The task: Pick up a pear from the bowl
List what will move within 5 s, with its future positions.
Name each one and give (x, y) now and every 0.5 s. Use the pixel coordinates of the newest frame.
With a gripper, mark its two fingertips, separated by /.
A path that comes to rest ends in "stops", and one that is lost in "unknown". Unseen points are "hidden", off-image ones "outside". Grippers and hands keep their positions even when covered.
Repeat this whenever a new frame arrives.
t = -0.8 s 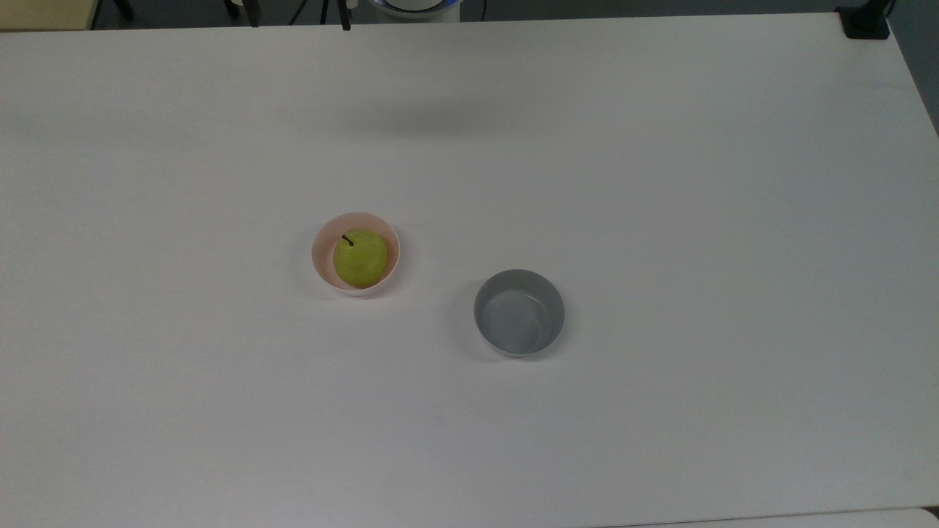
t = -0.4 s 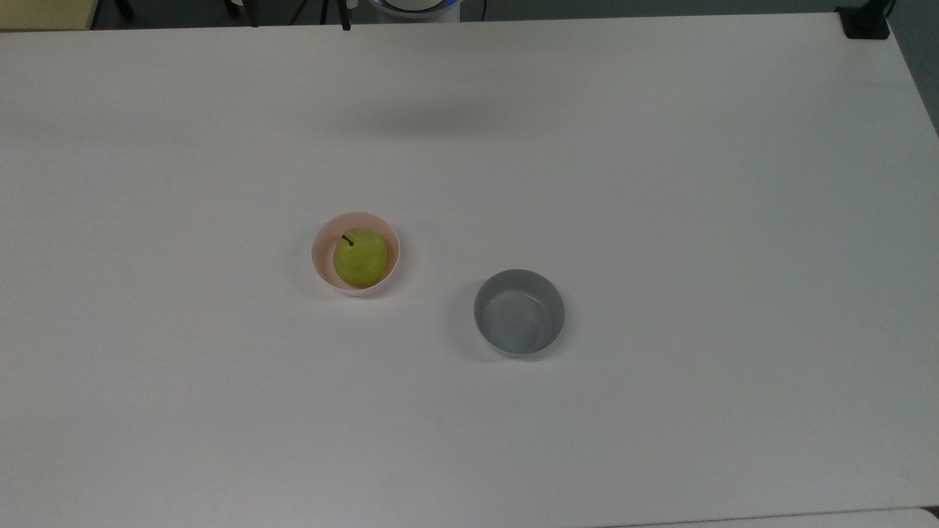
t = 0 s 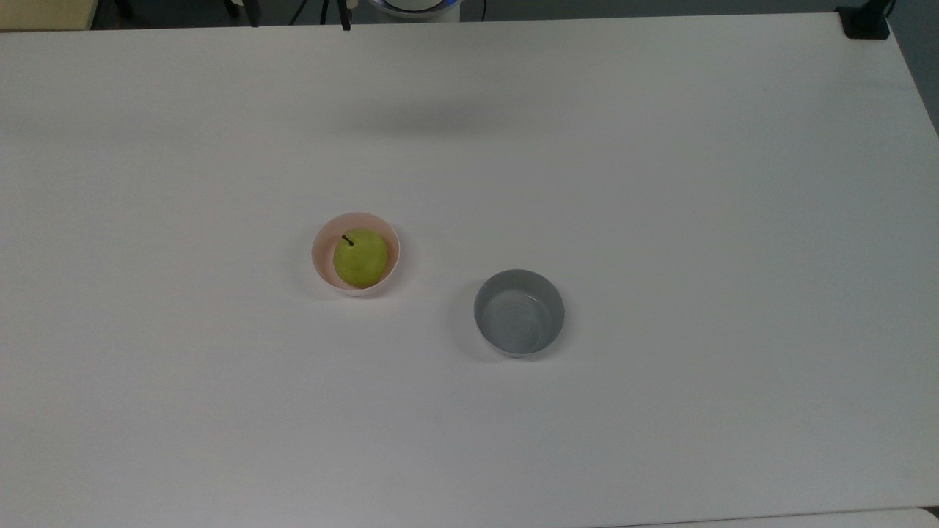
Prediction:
green pear: (361, 258) (361, 258) (361, 258) (361, 258) (361, 258) (361, 258) (361, 259) (361, 260) (336, 239) (301, 215) (243, 190)
gripper: (261, 22)/(343, 25) (263, 38)/(345, 31) (262, 105)/(340, 91) (285, 176)/(360, 162) (301, 224)/(371, 210) (321, 252)/(387, 236) (339, 252)/(377, 243) (341, 254)/(375, 246) (330, 244)/(364, 236) (276, 198)/(313, 193) (209, 173)/(246, 164)

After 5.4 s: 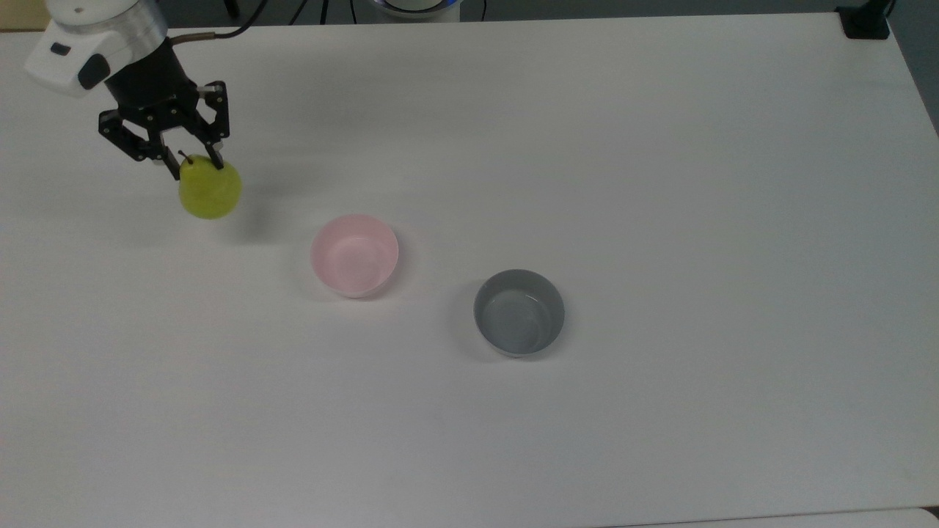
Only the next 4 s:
green pear: (210, 186) (193, 227) (185, 246) stops
gripper: (181, 177)/(217, 168) (156, 217)/(190, 210) (156, 238)/(189, 231) (124, 234)/(192, 221) (105, 172)/(181, 170) (128, 67)/(207, 68) (205, 15)/(284, 23) (248, 0)/(330, 1) (246, 21)/(329, 20)

